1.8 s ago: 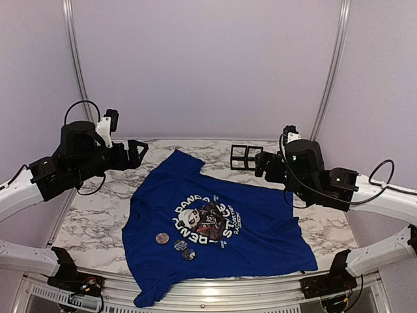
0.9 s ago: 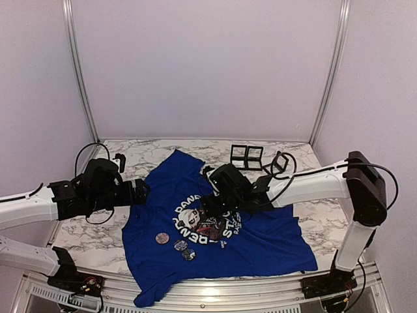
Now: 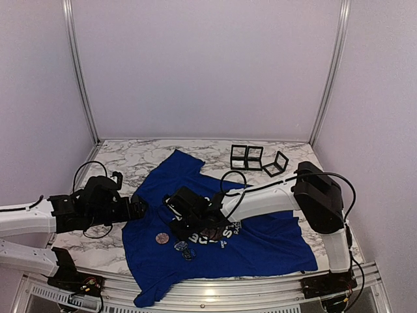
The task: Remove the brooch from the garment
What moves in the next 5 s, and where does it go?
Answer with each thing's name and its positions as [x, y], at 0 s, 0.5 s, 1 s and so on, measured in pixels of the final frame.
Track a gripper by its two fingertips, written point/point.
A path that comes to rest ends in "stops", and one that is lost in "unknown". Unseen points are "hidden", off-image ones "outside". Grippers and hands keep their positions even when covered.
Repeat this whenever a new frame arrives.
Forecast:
round reddish brooch with white back: [162, 238] [168, 229] [171, 221] [167, 217] [168, 213] [168, 212] [164, 211] [161, 211] hidden hidden hidden
left gripper: [148, 203]/[146, 208] [154, 207]/[152, 211] [163, 214]/[161, 219] [163, 198]/[161, 203] [163, 193]/[161, 198] [162, 196]/[160, 201] [162, 202]/[161, 207] [162, 209]/[161, 213] [160, 210]/[158, 214] stops
right gripper: [170, 226]/[178, 238] [177, 213]/[183, 224] [182, 208]/[186, 216] [182, 209]/[186, 217] [183, 205]/[186, 211] [180, 202]/[183, 206] [172, 200]/[175, 203] [165, 198]/[167, 202] [161, 202]/[163, 206] [159, 205]/[161, 208] [159, 206]/[161, 209]

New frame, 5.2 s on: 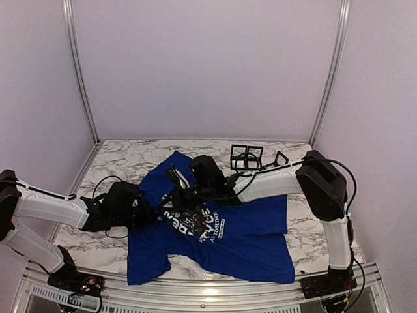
round reddish brooch with white back: hidden hidden [162, 213] [161, 211] [160, 212] [159, 214] [157, 211] [156, 205] [154, 201] [155, 196] [156, 194]
left gripper: [157, 213]/[156, 217] [158, 215]/[157, 218] [161, 213]/[160, 215] [161, 209]/[160, 212] [161, 210]/[159, 212] [160, 210]/[159, 212] [159, 207]/[157, 210] [156, 202]/[154, 204] [153, 199]/[152, 201] [154, 194]/[153, 197] [154, 192]/[154, 195]
right gripper: [159, 206]/[161, 209] [164, 208]/[166, 210] [174, 204]/[176, 207] [177, 203]/[179, 206] [175, 204]/[177, 208] [174, 206]/[176, 209] [173, 207]/[175, 210] [172, 208]/[174, 211] [169, 209]/[171, 212] [167, 206]/[168, 209] [164, 191]/[165, 194]

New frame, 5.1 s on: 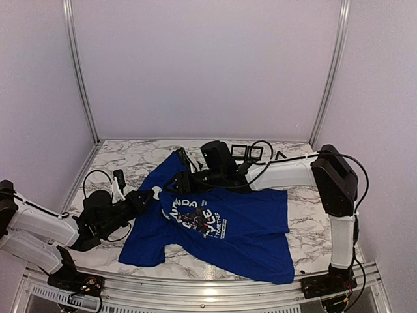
round reddish brooch with white back: [156, 193] [157, 193] [158, 196] [160, 203] [159, 203] [159, 203] [158, 204] [158, 204] [160, 200] [161, 195] [162, 190]
left gripper: [154, 192]/[154, 194] [155, 192]/[155, 195] [156, 194]/[156, 196] [154, 185]/[153, 189] [160, 201]/[159, 204] [157, 198]/[155, 201] [158, 201]/[156, 203] [158, 201]/[157, 203] [158, 198]/[157, 200] [160, 193]/[159, 195] [161, 188]/[161, 191]
right gripper: [163, 187]/[164, 190] [161, 189]/[163, 192] [163, 192]/[165, 195] [164, 198]/[166, 201] [164, 199]/[166, 201] [164, 199]/[166, 202] [163, 199]/[165, 202] [163, 199]/[165, 202] [165, 198]/[167, 200] [169, 194]/[170, 197] [171, 190]/[172, 193]

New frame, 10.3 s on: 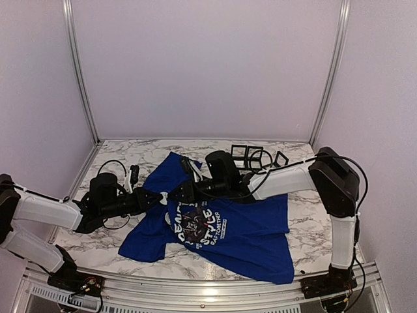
round reddish brooch with white back: [164, 198] [164, 200] [161, 202] [156, 205] [152, 205] [154, 186] [162, 166] [172, 151] [176, 146] stops
left gripper: [163, 196]/[162, 198] [162, 197]/[162, 200] [161, 200]/[160, 202] [156, 202]/[155, 205] [151, 202]/[150, 205] [153, 183]/[152, 186] [160, 163]/[159, 166] [169, 149]/[168, 152] [173, 144]/[172, 146] stops
right gripper: [167, 195]/[168, 198] [168, 196]/[169, 199] [168, 197]/[169, 200] [167, 197]/[168, 200] [166, 197]/[167, 200] [168, 183]/[169, 186] [175, 167]/[176, 170] [181, 151]/[181, 154] [179, 143]/[180, 146] [176, 143]/[177, 146] [174, 146]/[175, 149]

